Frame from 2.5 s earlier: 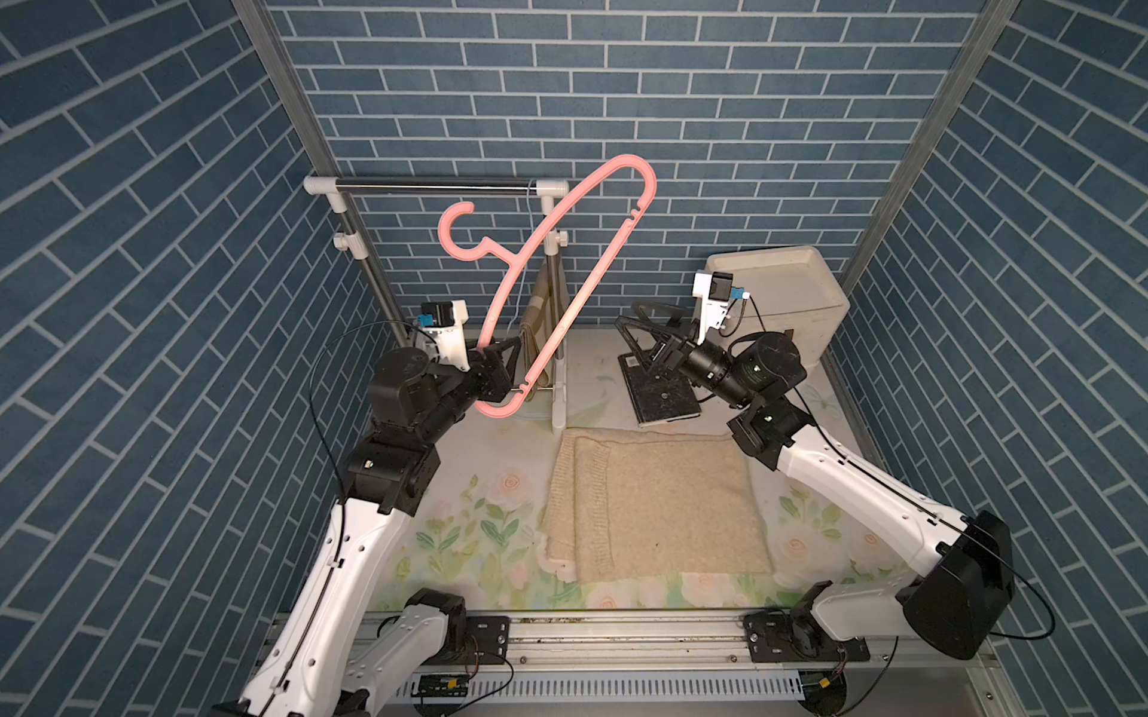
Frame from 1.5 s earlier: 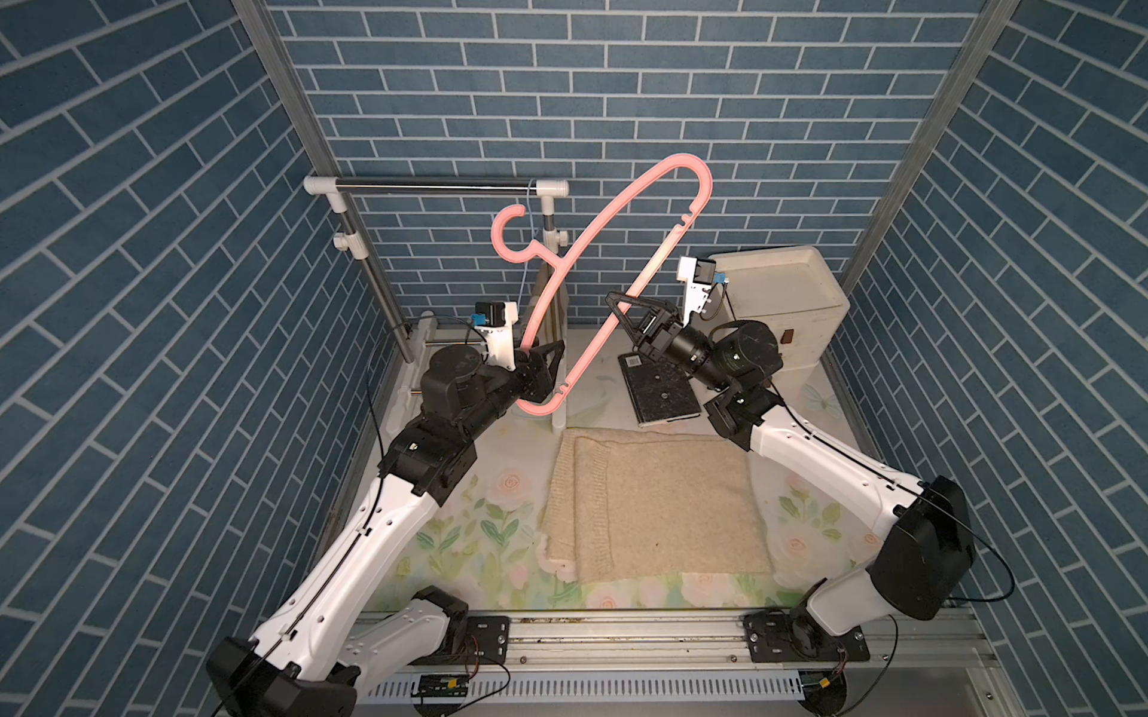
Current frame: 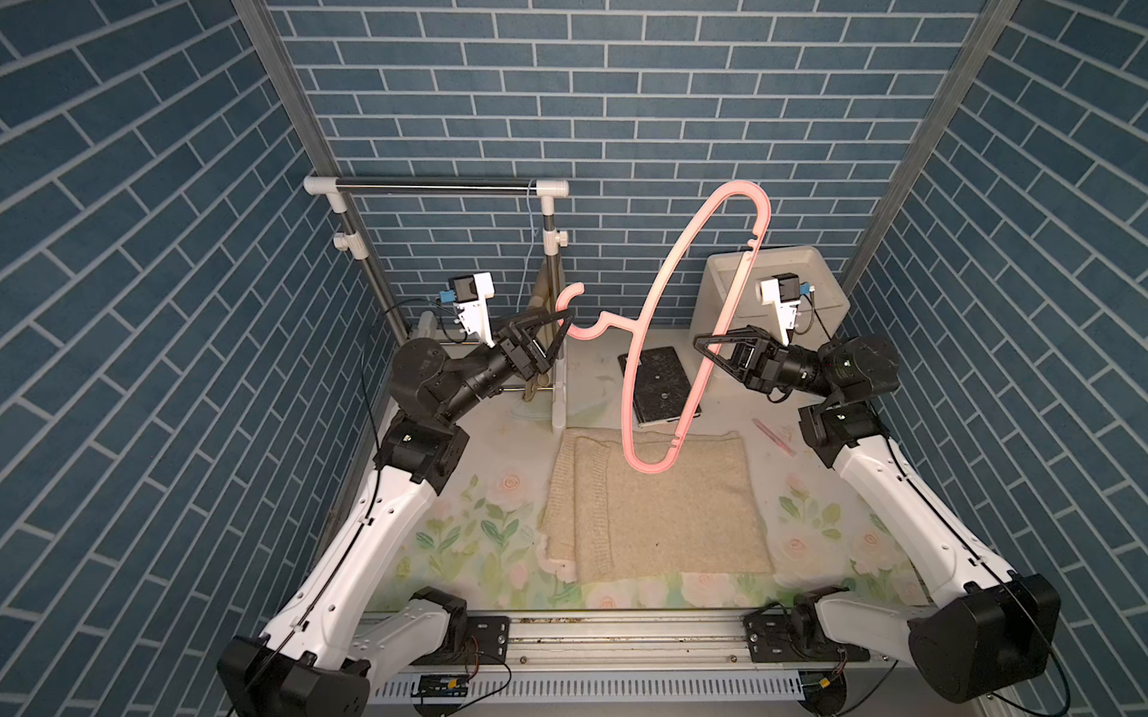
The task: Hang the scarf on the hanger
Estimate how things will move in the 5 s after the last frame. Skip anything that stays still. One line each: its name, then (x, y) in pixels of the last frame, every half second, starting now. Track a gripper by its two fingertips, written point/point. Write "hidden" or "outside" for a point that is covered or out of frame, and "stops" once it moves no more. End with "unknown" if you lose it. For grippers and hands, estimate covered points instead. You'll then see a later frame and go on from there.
pink plastic hanger: (683, 324) (680, 325) (676, 326) (657, 342) (640, 391) (649, 482) (633, 496) (633, 501) stops
beige scarf: (655, 505) (655, 505) (655, 505) (655, 505) (655, 505) (655, 505) (655, 505) (655, 505) (641, 502) (621, 501) (611, 503)
robot's left gripper: (547, 310)/(570, 313) (560, 309)/(570, 312) (568, 313)/(570, 314) (565, 328)/(567, 329) (564, 381)/(566, 381) (591, 460)/(594, 460) (575, 473)/(579, 473) (583, 476)/(586, 475) (586, 474)/(590, 474) stops
robot's right gripper: (697, 341)/(696, 339) (697, 340)/(696, 338) (690, 341)/(689, 339) (699, 337)/(697, 334) (750, 382)/(767, 393) (746, 450)/(769, 465) (735, 486)/(762, 502) (731, 501)/(751, 514) (703, 487)/(705, 488) (652, 483)/(653, 484) (625, 503)/(627, 504)

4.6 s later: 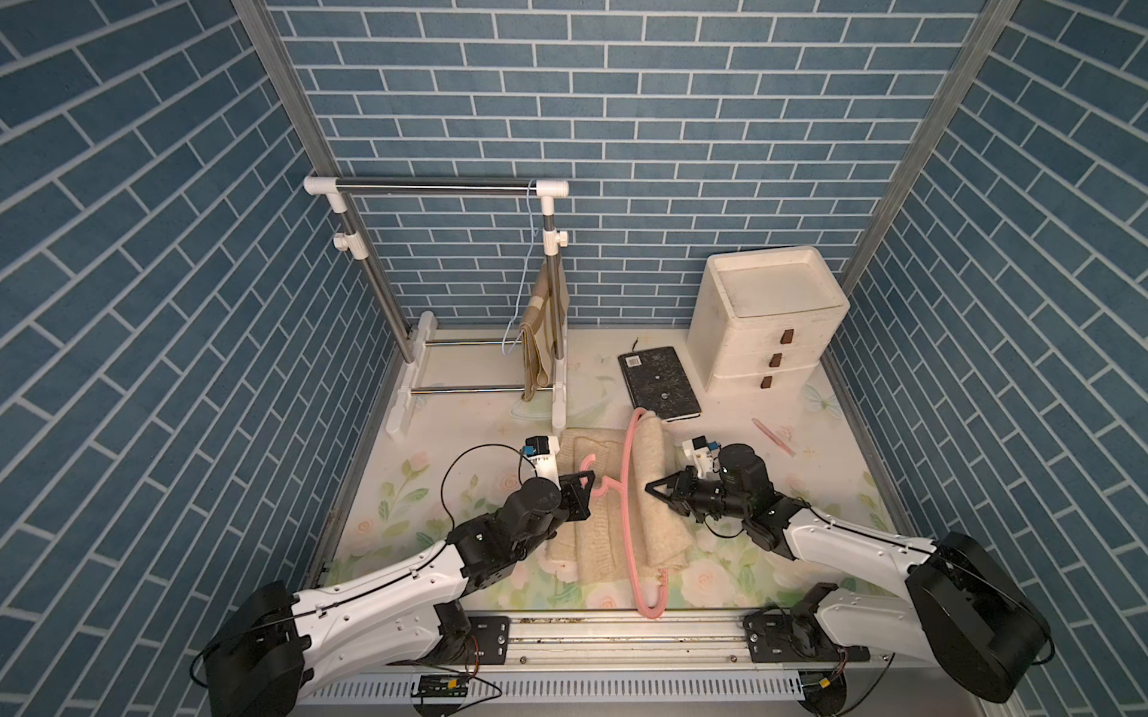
robot's left gripper: (590, 475)/(593, 475) (596, 468)/(599, 467) (597, 459)/(600, 459) (602, 456)/(605, 455) (603, 457)/(606, 457) (603, 456)/(607, 455) (565, 455)/(586, 449) (587, 490)/(606, 484) (596, 500)/(614, 495) (601, 507)/(614, 503) (603, 474)/(605, 474)
robot's right gripper: (647, 488)/(648, 489) (618, 504)/(619, 505) (628, 486)/(638, 495) (647, 455)/(661, 469) (627, 444)/(638, 458) (622, 456)/(625, 460) stops

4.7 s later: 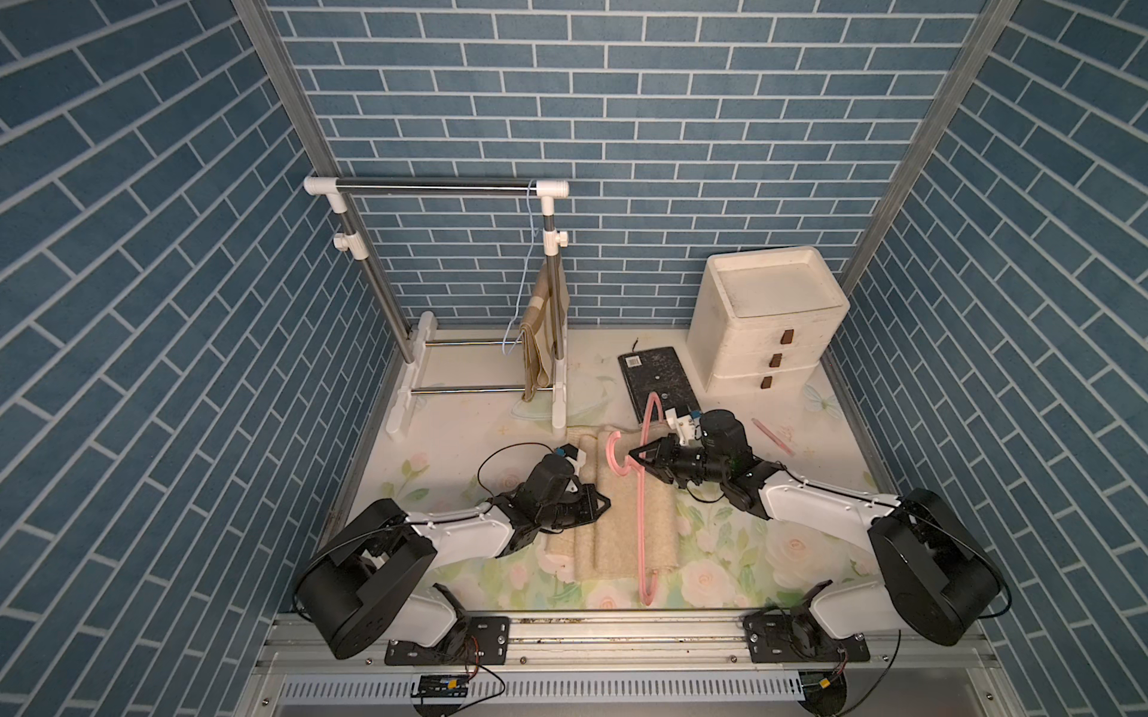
pink plastic hanger: (642, 491) (635, 486) (635, 486) (642, 473) (649, 460) (658, 437) (668, 407) (673, 397) (674, 398) (665, 364) (657, 337)
beige scarf: (612, 504) (605, 498) (594, 498) (608, 491) (621, 483) (642, 471) (663, 451) (669, 440) (674, 443) (669, 403) (658, 373)
robot's left gripper: (607, 504)/(610, 503) (587, 462)/(588, 462) (550, 471)/(552, 470) (538, 471)/(540, 470) (533, 462)/(549, 456) (589, 405)/(606, 404) (643, 404)/(671, 410) (652, 420)/(673, 427) (658, 421)/(663, 422) (651, 387)/(656, 389) (647, 355)/(653, 356)
robot's right gripper: (630, 453)/(633, 457) (622, 451)/(624, 455) (624, 451)/(627, 455) (633, 454)/(635, 458) (636, 435)/(638, 439) (649, 398)/(651, 403) (670, 360)/(671, 366) (675, 351)/(675, 357) (675, 353)/(675, 358) (697, 350)/(712, 361) (667, 406)/(702, 402)

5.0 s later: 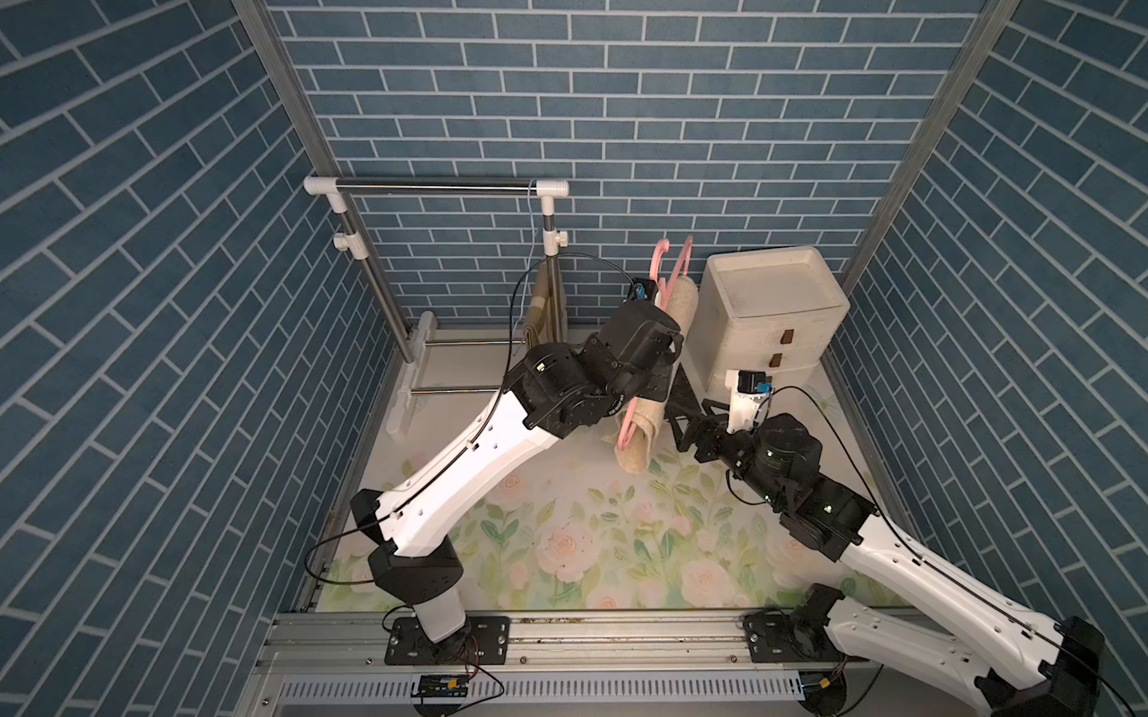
pink plastic hanger: (657, 337) (649, 333) (645, 333) (642, 333) (635, 339) (626, 350) (613, 350) (611, 348) (611, 350) (614, 357) (619, 366)
beige scarf: (658, 373) (651, 373) (650, 371) (656, 365) (649, 372) (633, 389) (622, 382) (620, 381) (620, 386) (624, 393) (631, 400)
robot's left gripper: (647, 355)/(653, 356) (641, 353)/(646, 354) (638, 352)/(643, 353) (633, 350)/(638, 351) (632, 350)/(637, 351) (618, 364)/(623, 365) (606, 366)/(612, 366) (604, 364)/(609, 365) (603, 369)/(607, 369) (607, 370)/(612, 371) (612, 378)/(616, 379)
robot's right gripper: (667, 406)/(702, 402) (633, 444)/(673, 432) (626, 450)/(666, 435) (697, 425)/(699, 425) (662, 446)/(687, 433) (660, 425)/(694, 398) (617, 466)/(634, 423) (606, 447)/(625, 418) (615, 416)/(616, 414) (611, 419)/(612, 418) (628, 436)/(650, 404)

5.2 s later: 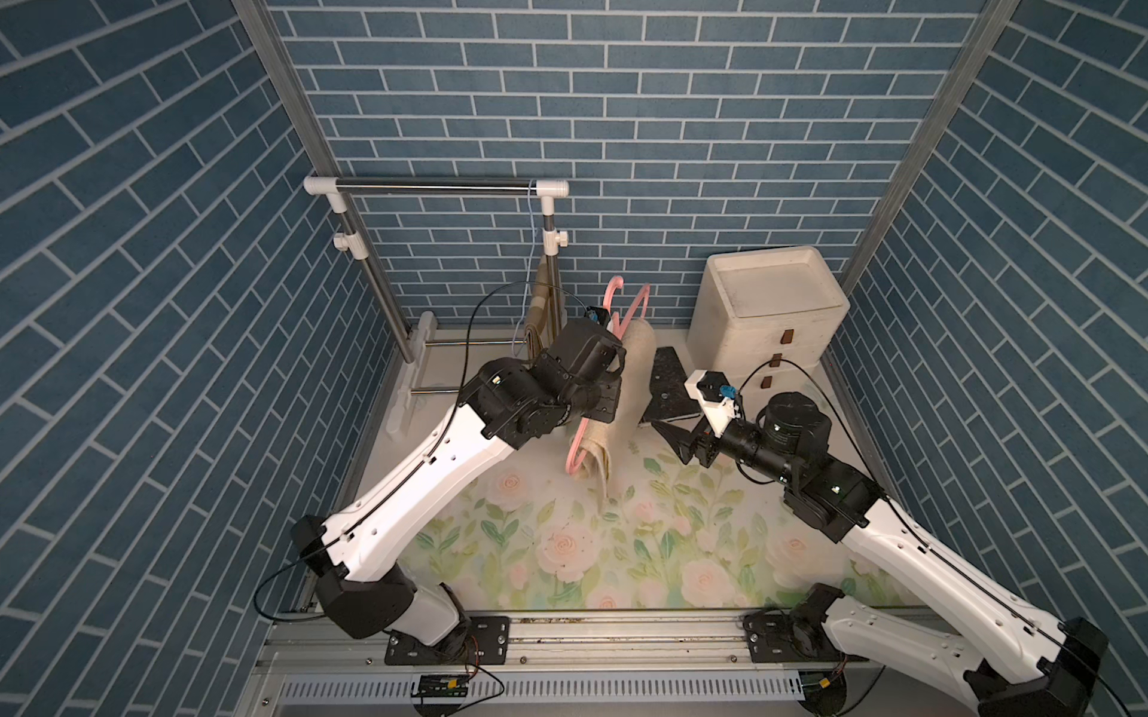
pink plastic hanger: (608, 369) (547, 385) (488, 391) (455, 387) (423, 384) (418, 352) (432, 293) (422, 270) (423, 265) stops
beige scarf: (617, 405) (565, 427) (511, 418) (474, 429) (437, 441) (437, 408) (462, 332) (448, 306) (447, 301) stops
robot's left gripper: (600, 384)/(604, 385) (534, 404)/(539, 405) (480, 416)/(486, 416) (443, 398)/(448, 397) (400, 397)/(406, 397) (413, 370)/(419, 370) (435, 301)/(440, 302) (409, 278)/(414, 278) (415, 274)/(420, 274) (415, 269)/(420, 269) (405, 269)/(410, 269)

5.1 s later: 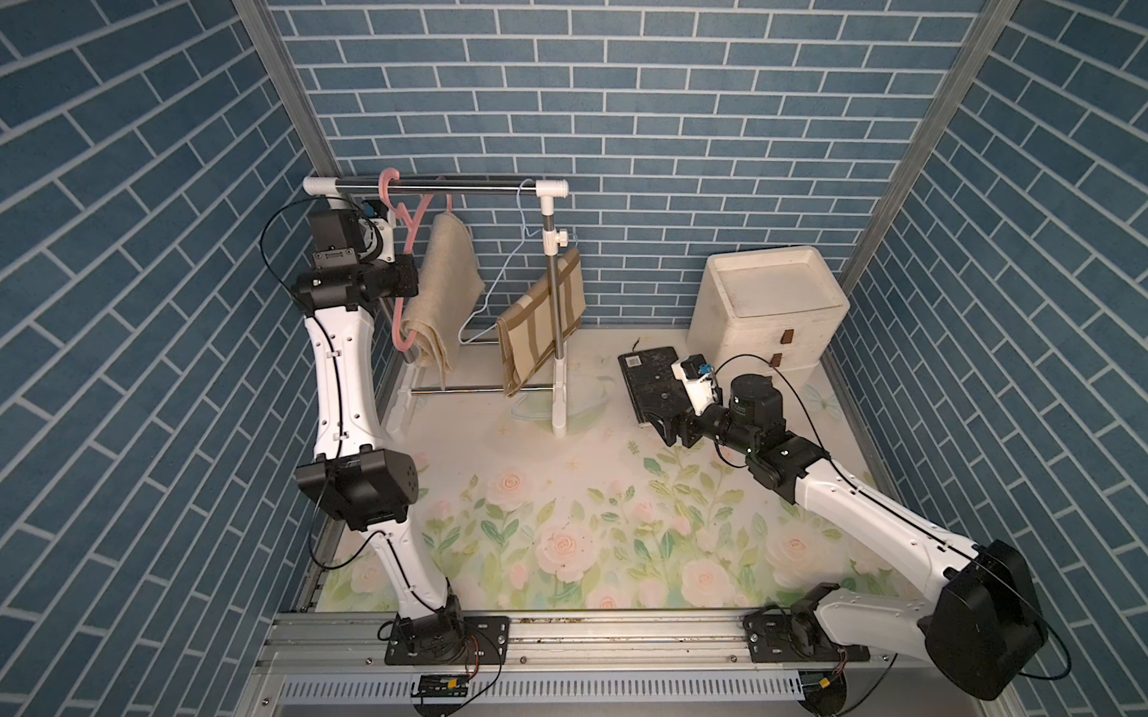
pink plastic hanger: (414, 262) (414, 263) (418, 287) (424, 324) (445, 348) (468, 362) (479, 368) stops
beige scarf: (445, 296) (450, 299) (450, 326) (451, 360) (478, 386) (496, 405) (504, 416) (506, 422) stops
thin white wire hanger: (518, 271) (524, 274) (527, 278) (532, 280) (535, 280) stops
robot's left gripper: (407, 269)/(412, 269) (412, 270)/(416, 270) (411, 299)/(416, 299) (416, 344)/(421, 345) (434, 367)/(438, 368) (459, 379)/(463, 380) (470, 386)/(473, 387) (471, 390)/(475, 391) (461, 395)/(473, 398) (455, 399)/(473, 404) (466, 401)/(469, 402)
robot's right gripper: (645, 410)/(674, 387) (644, 407)/(673, 384) (644, 405)/(673, 383) (617, 399)/(638, 357) (555, 363)/(566, 317) (506, 347)/(506, 309) (496, 358)/(491, 327) (486, 347)/(483, 333) (486, 344)/(485, 337) (491, 343)/(490, 336) (495, 340)/(494, 333)

